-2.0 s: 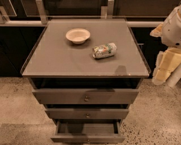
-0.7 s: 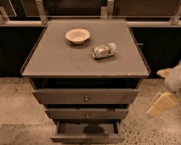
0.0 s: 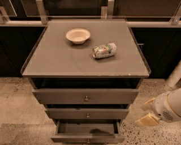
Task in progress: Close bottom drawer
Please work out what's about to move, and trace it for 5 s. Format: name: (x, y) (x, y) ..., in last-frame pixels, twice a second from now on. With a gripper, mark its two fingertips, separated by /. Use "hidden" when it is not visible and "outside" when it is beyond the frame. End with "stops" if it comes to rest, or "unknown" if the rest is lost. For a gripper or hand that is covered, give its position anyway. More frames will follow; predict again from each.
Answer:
robot gripper with yellow fingers: (135, 123)/(141, 107) (137, 116)/(138, 113) (135, 118)/(136, 116) (132, 123)/(134, 121) (130, 128)/(131, 126) (128, 133)/(129, 131) (128, 135)/(129, 134) (127, 141)/(128, 139) (126, 141)/(127, 140) (124, 141)/(125, 139) (122, 141)/(124, 139)

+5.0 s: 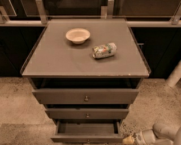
gray drawer with metal knob: (88, 131) (88, 131) (88, 131) (88, 131) (88, 130) (88, 128) (88, 126) stops
robot gripper with yellow fingers: (122, 141)/(124, 139) (121, 141)/(122, 139) (120, 140)/(121, 139) (119, 140)/(120, 138) (118, 137)/(119, 136) (116, 133)/(117, 132) (114, 128)/(115, 127) (114, 128)/(115, 127) (113, 127)/(114, 126) (112, 126)/(113, 125) (112, 126)/(113, 125)

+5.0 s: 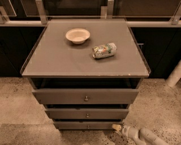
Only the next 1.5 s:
robot gripper with yellow fingers: (112, 126)/(113, 125) (114, 125)/(116, 123) (121, 121)/(122, 120) (121, 121)/(122, 120)

